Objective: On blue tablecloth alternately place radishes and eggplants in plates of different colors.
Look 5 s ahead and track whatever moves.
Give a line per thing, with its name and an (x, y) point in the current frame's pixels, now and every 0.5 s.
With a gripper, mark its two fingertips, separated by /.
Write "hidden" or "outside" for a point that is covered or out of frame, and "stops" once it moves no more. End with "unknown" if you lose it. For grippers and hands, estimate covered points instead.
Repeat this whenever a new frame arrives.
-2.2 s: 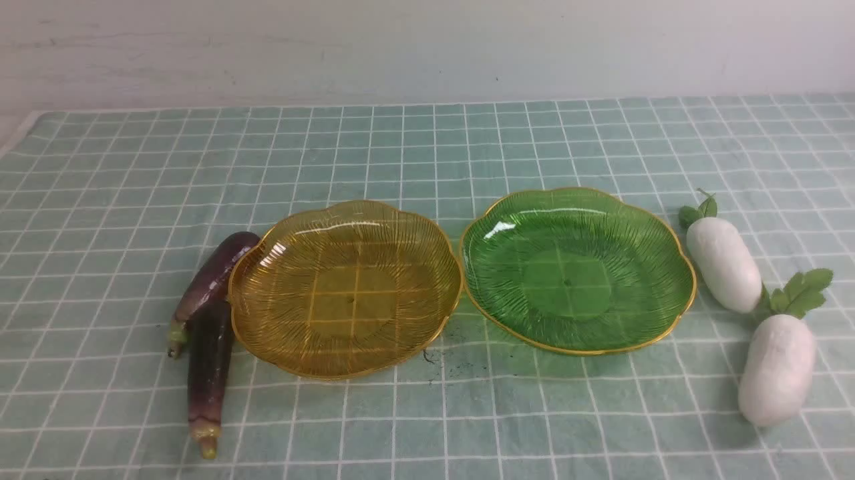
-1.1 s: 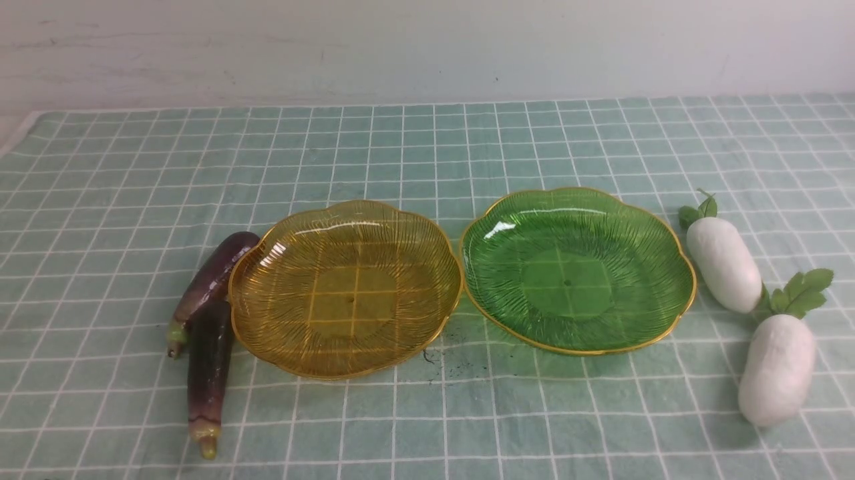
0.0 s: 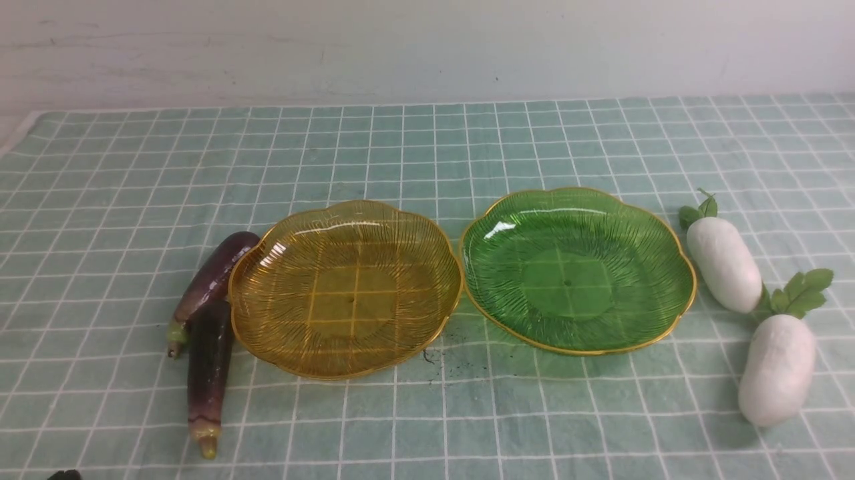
white radish with green leaves: (779, 363) (779, 363) (779, 363) (779, 363) (783, 365) (799, 358) (789, 333) (719, 309) (650, 284) (632, 274) (631, 275)
robot's left gripper: outside (116, 459)/(116, 459) (168, 406)/(168, 406) outside outside outside outside outside stops
robot's right gripper: outside outside outside outside (792, 345)/(845, 356) (761, 385)/(827, 398) (793, 311)/(851, 317) (644, 263)/(688, 265) (613, 279)/(662, 279) (659, 250)/(715, 230) (706, 237)/(769, 227)

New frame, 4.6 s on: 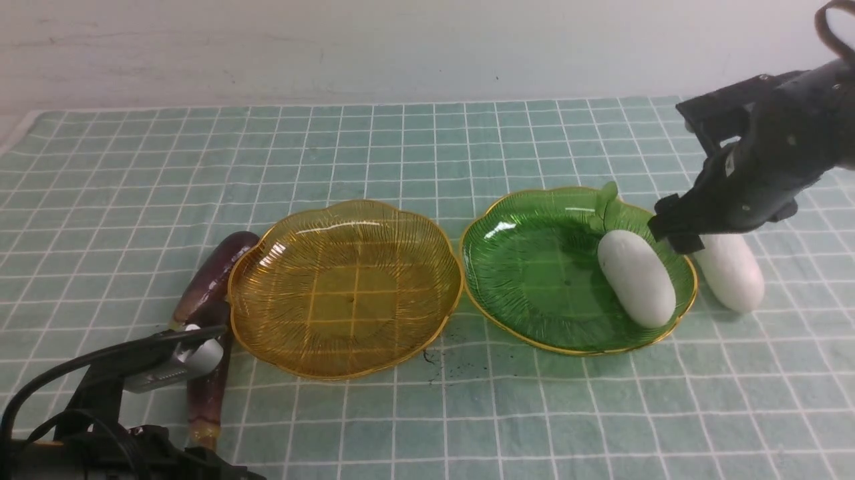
white radish with green leaves: (723, 260) (723, 260) (725, 260) (748, 258) (736, 252) (634, 243) (575, 278) (562, 281) stops
robot's left gripper: outside outside outside outside outside outside outside outside (138, 397)/(183, 390) (127, 395)/(172, 382) (179, 401)/(220, 389)
robot's right gripper: (674, 243)/(730, 221) (705, 243)/(766, 234) (701, 268)/(760, 259) (728, 283)/(778, 273) (772, 227)/(832, 219) (609, 249)/(658, 238) (579, 254)/(633, 237) (597, 281)/(639, 269) (721, 347)/(721, 347) (820, 400)/(820, 400) (798, 381)/(798, 381)

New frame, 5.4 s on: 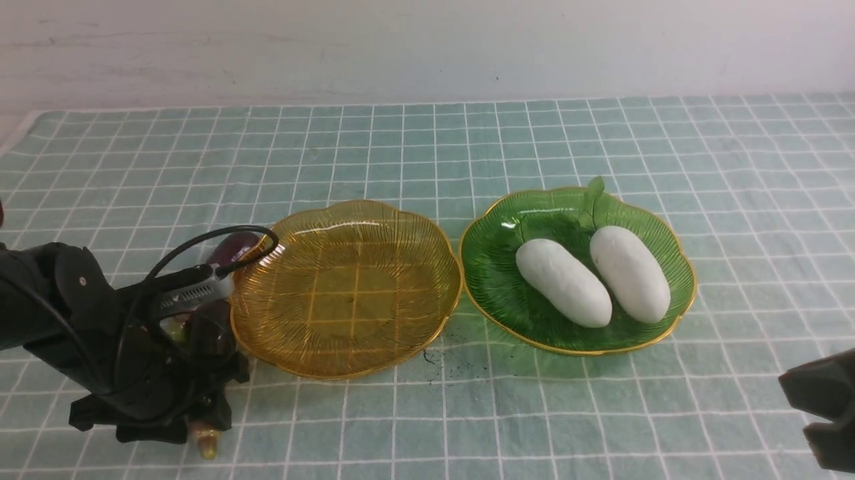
dark purple eggplant: (208, 368) (156, 379) (250, 321) (345, 264) (344, 256) stops
purple eggplant: (212, 285) (216, 289) (216, 290) (215, 291) (215, 291) (215, 291) (216, 290) (216, 289) (215, 289) (172, 259) (169, 225)
robot's left gripper: (192, 432)/(230, 420) (123, 439)/(152, 437) (124, 347)/(154, 344) (307, 312)/(328, 309) (338, 312)/(379, 309) (251, 229)/(278, 231) (170, 332)/(171, 332) (171, 333)/(205, 331) (173, 347)/(213, 345) (122, 334)/(143, 336) (110, 289)/(133, 291)

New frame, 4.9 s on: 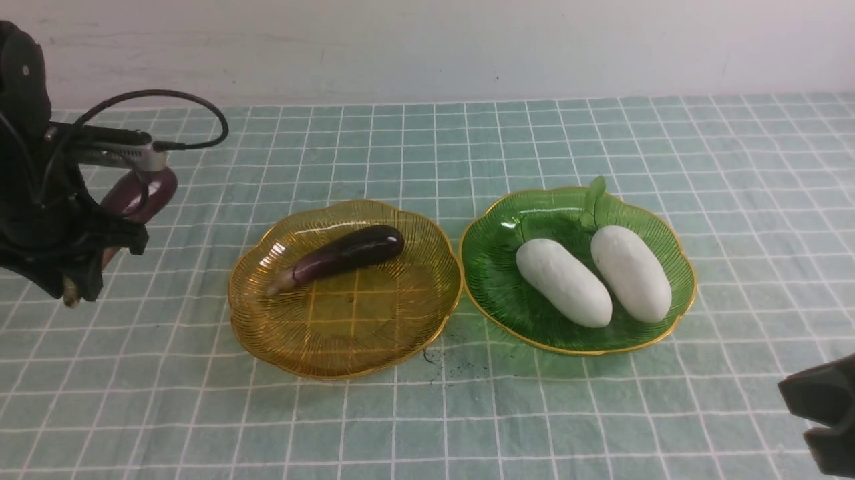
purple eggplant: (120, 223) (283, 237) (347, 257) (338, 277) stops
robot's left gripper: (63, 289)/(87, 292) (261, 299)/(278, 304) (291, 290)/(322, 304) (290, 289)/(323, 304) (290, 289)/(323, 305) (292, 293)/(319, 306) (303, 305)/(303, 305) (300, 313)/(300, 313) (298, 319)/(298, 319) (272, 235)/(272, 235) (144, 119)/(144, 119)
robot's right gripper: (794, 394)/(794, 394) (794, 393)/(794, 393) (794, 393)/(794, 393) (846, 448)/(846, 448) outside outside outside outside outside outside outside

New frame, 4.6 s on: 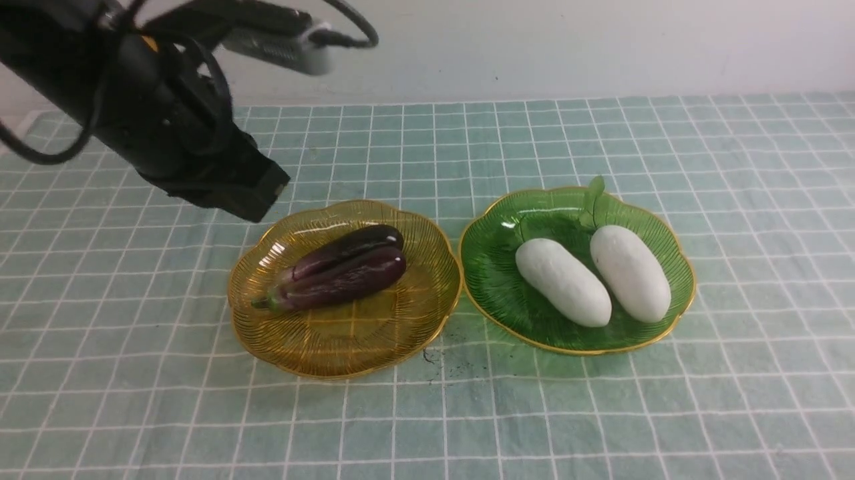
robot's left gripper: (246, 191)/(246, 191) (92, 97)/(92, 97) outside outside (66, 432)/(67, 432) outside outside stops

